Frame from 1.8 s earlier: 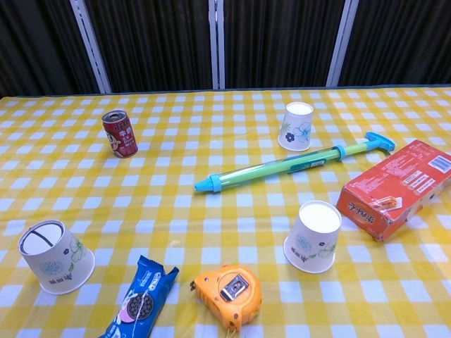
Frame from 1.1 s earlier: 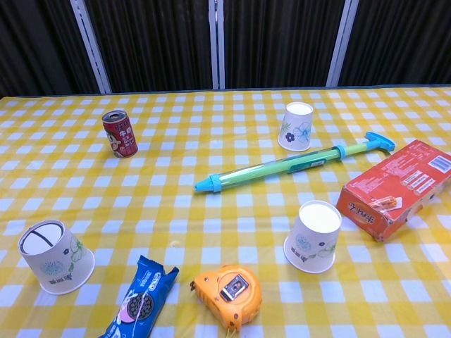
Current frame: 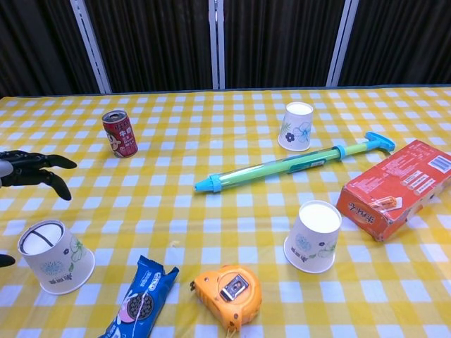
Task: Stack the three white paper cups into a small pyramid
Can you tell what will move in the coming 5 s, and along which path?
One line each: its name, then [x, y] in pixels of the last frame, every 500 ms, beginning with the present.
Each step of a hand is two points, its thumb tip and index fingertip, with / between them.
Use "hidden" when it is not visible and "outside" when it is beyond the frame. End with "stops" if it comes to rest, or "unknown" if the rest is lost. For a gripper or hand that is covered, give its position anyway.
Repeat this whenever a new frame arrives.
white paper cup with black line on base: [58, 257] [58, 257] [83, 217] [159, 200] [223, 220] [256, 232] [262, 236] stops
left robot hand: [13, 261]/[68, 199] [26, 261]/[63, 221] [52, 220]/[86, 181] [134, 199]/[163, 163] [204, 218]/[232, 185] [240, 230]/[266, 197] [236, 230]/[277, 170] [140, 208]/[186, 120] [50, 188]/[93, 89] outside outside
right robot hand: outside outside outside outside outside outside outside outside outside [380, 104]/[353, 47] [320, 109]/[298, 69]

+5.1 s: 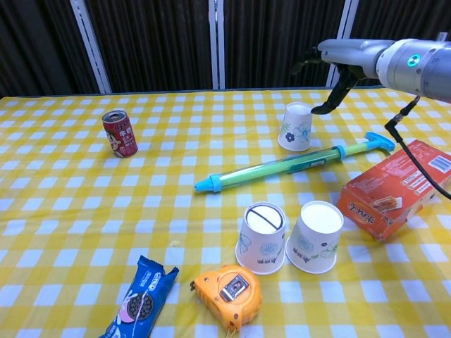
white paper cup with blue flowers: [296, 127] [296, 127] [295, 127] [295, 128] [292, 118] [306, 98] [331, 96] [318, 127] [298, 170] [295, 194] [296, 198]
right robot hand: [314, 111]/[293, 73] [312, 123]/[295, 93] [307, 121]/[292, 99] [303, 120]/[289, 103] [300, 108]/[287, 91] [318, 87]/[300, 66] [351, 83]/[324, 58] [342, 114]/[309, 85] [321, 159]/[285, 129] [319, 185]/[279, 154] [327, 186]/[284, 151]

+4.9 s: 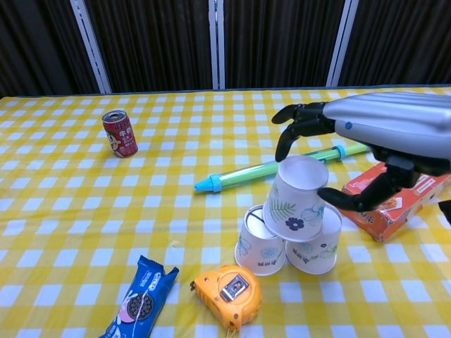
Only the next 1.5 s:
right robot hand: [320, 192]/[278, 160] [355, 162]/[308, 115] [439, 128]/[395, 48] outside

